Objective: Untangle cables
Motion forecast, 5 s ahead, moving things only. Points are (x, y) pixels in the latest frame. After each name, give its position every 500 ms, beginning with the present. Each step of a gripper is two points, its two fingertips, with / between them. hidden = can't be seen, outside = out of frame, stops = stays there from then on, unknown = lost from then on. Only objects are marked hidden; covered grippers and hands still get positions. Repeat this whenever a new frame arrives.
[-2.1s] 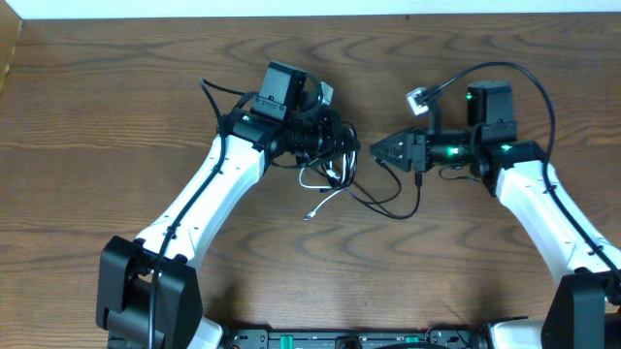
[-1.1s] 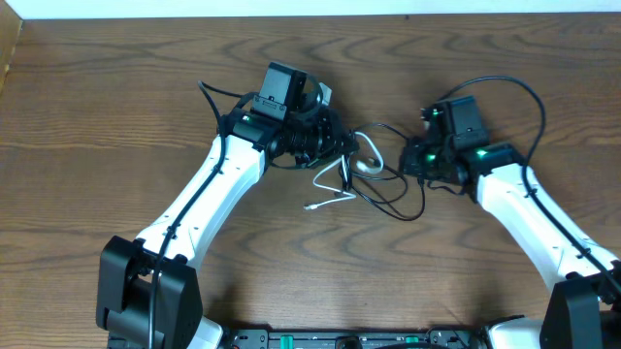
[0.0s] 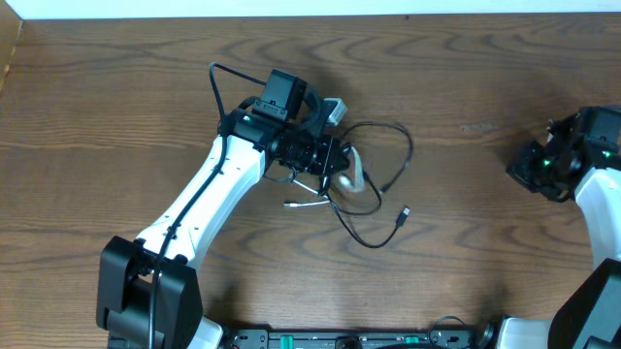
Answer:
white cable: (334, 181) (342, 176) (356, 173) (374, 171) (391, 171) (403, 184) (387, 170) (382, 150) (373, 145) (377, 148) (377, 136)
black cable with slim plugs: (373, 160) (375, 161) (381, 159) (390, 157) (397, 156) (394, 158) (370, 141) (374, 124) (367, 127) (367, 130) (360, 124)
black cable with blue USB plug: (361, 206) (367, 203) (367, 199) (363, 194) (359, 188) (361, 180) (356, 171) (374, 156) (370, 159) (374, 160) (373, 150)
robot's left gripper: (347, 163)/(348, 164) (358, 154)/(360, 154) (367, 159)/(369, 159) (355, 160)/(357, 160) (348, 158)/(349, 159) (345, 153)/(346, 154) (352, 136)/(353, 137) (371, 111)/(372, 112) (374, 113)/(375, 113) (375, 117)/(376, 117) (341, 106)/(342, 106)
robot's right gripper: (508, 167)/(510, 169) (424, 142)/(441, 143) (368, 158)/(386, 155) (417, 158)/(417, 158) (474, 179)/(474, 179) (509, 197)/(509, 197) (513, 190)/(525, 203) (439, 141)/(460, 140) (369, 153)/(385, 135) (375, 147)/(375, 147) (417, 143)/(417, 143)

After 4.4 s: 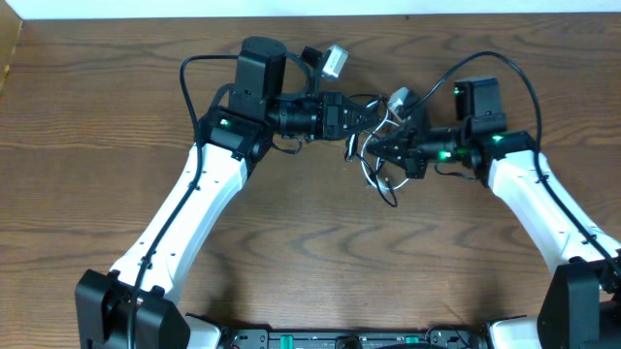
white cable: (376, 150) (378, 137) (376, 129) (373, 122) (377, 120) (358, 120) (359, 110) (353, 102) (375, 129) (385, 127) (396, 141)
black cable with slim plugs: (369, 131) (360, 124) (359, 120) (358, 116) (361, 111) (355, 104) (347, 97) (340, 106) (350, 140) (360, 141) (379, 155)
black cable with blue USB plug: (374, 163) (373, 150) (372, 148) (370, 145) (373, 142) (366, 125) (362, 116) (357, 116) (368, 147) (377, 161) (376, 185)
robot's left gripper: (377, 118)/(378, 118) (341, 105)/(342, 105) (367, 122)/(368, 122) (367, 121)/(368, 121) (369, 123)/(369, 123) (384, 89)/(385, 89) (368, 69)/(369, 69) (358, 67)/(359, 66) (369, 108)/(369, 108) (398, 135)/(398, 136) (394, 147)/(395, 147)
robot's right gripper: (370, 148)/(370, 148) (417, 144)/(417, 144) (375, 128)/(375, 128) (377, 101)/(377, 101) (387, 84)/(387, 84) (356, 94)/(356, 94) (360, 89)/(370, 104) (377, 93)/(392, 100) (369, 119)/(387, 111) (360, 107)/(382, 105) (446, 113)/(465, 125)

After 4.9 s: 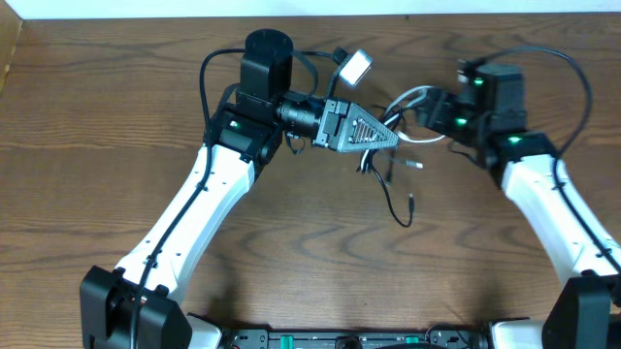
white cable: (402, 129) (381, 174) (367, 176) (360, 141) (350, 143) (344, 141) (340, 136) (336, 131) (342, 132) (342, 139) (333, 137)
black cable with slim plugs: (382, 141) (371, 194) (371, 165) (356, 150) (344, 154) (344, 146) (347, 134) (351, 123) (360, 116) (356, 117) (341, 112)
black cable with blue USB plug: (388, 174) (343, 213) (338, 199) (341, 170) (333, 168) (331, 165) (331, 161) (332, 156) (337, 155) (337, 161) (332, 152)
robot's left gripper: (397, 141)/(397, 141) (375, 172)/(376, 172) (360, 141)/(361, 141) (353, 113)/(353, 113) (343, 117)/(343, 116) (340, 108)/(340, 107) (336, 108)/(336, 107) (337, 119)/(337, 118) (337, 122)/(337, 121) (353, 129)/(353, 129) (353, 96)/(353, 96)
robot's right gripper: (416, 101)/(438, 111) (466, 132)/(488, 144) (412, 153)/(432, 155) (383, 185)/(401, 163) (360, 200)/(371, 173) (374, 180)/(374, 180) (370, 142)/(370, 142) (365, 108)/(365, 108) (382, 98)/(382, 98) (371, 94)/(371, 94) (351, 108)/(351, 108)

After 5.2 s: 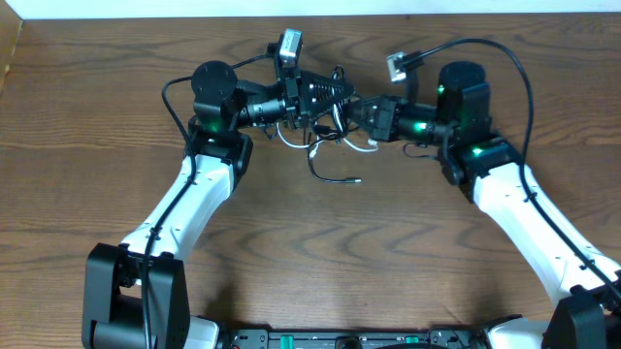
white cable: (328, 133) (318, 130) (314, 140) (320, 156) (328, 168) (335, 172) (346, 175) (351, 170) (368, 171) (359, 173) (329, 179)
black cable with slim plugs: (336, 109) (331, 107) (332, 117) (340, 136) (346, 156) (349, 161) (357, 164) (351, 168) (358, 165) (350, 160) (322, 147)
black cable with blue USB plug: (331, 143) (328, 143) (319, 145) (331, 159) (339, 172) (351, 182) (361, 185) (359, 183) (359, 187) (353, 189) (330, 191)
robot's left gripper: (352, 87)/(352, 87) (350, 82)/(350, 81) (340, 75)/(340, 74) (352, 122)/(352, 122) (372, 141)/(372, 141) (372, 142)/(372, 143) (370, 151)/(371, 151) (349, 152)/(362, 144) (307, 159)/(330, 160) (332, 175)/(334, 175) (308, 111)/(310, 111)
robot's right gripper: (343, 111)/(343, 111) (332, 115)/(348, 116) (380, 112)/(398, 116) (366, 127)/(383, 117) (351, 131)/(370, 118) (362, 130)/(367, 127) (388, 136)/(401, 136) (390, 141)/(409, 143) (391, 147)/(410, 150) (391, 149)/(412, 152) (386, 148)/(419, 154)

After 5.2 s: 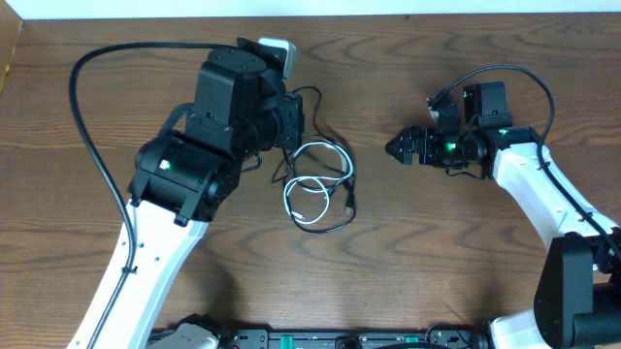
white cable: (316, 181) (313, 183) (310, 184) (308, 186) (310, 187) (312, 189) (316, 197) (318, 204) stops
black cable with slim plugs: (310, 142) (313, 130) (316, 118) (318, 108) (317, 100) (316, 92) (334, 97) (352, 108) (369, 137) (373, 154) (450, 133)
black cable with blue USB plug: (321, 192) (317, 189) (313, 186) (311, 183) (313, 180) (315, 177) (323, 195) (330, 208) stops
robot's left gripper: (296, 98)/(298, 99) (296, 53)/(298, 53) (315, 33)/(317, 34) (327, 45)/(329, 45) (327, 67)/(329, 68) outside outside (363, 31)/(365, 32) (396, 98)/(398, 98) (382, 108)/(384, 109) (383, 112)/(386, 113)
robot's right gripper: (388, 148)/(422, 153) (394, 147)/(430, 152) (394, 147)/(431, 152) (394, 147)/(431, 152) (394, 147)/(431, 152) (392, 143)/(424, 151) (382, 134)/(404, 132) (400, 135)/(414, 84) (401, 130)/(414, 82) (396, 124)/(410, 79) (386, 80)/(386, 80)

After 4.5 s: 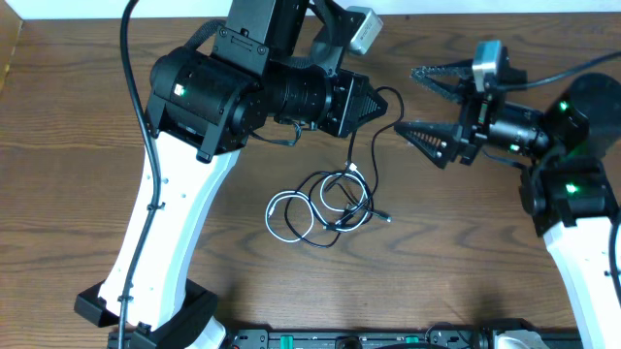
black cable with slim plugs: (368, 155) (445, 135) (521, 114) (581, 115) (595, 129) (590, 84) (592, 87) (586, 68) stops
robot's left gripper: (383, 107)/(384, 108) (383, 113)/(385, 114) (371, 103)/(392, 112) (368, 97)/(390, 106) (365, 93)/(387, 103) (364, 90)/(387, 100) (362, 88)/(385, 98) (359, 87)/(382, 96) (317, 119)/(340, 123) (296, 158)/(314, 159) (285, 172)/(308, 178)
robot's right gripper: (397, 126)/(412, 80) (384, 84)/(384, 84) (540, 13)/(540, 13) outside outside outside outside outside (587, 35)/outside (535, 38)/(581, 60) (536, 43)/(581, 63)

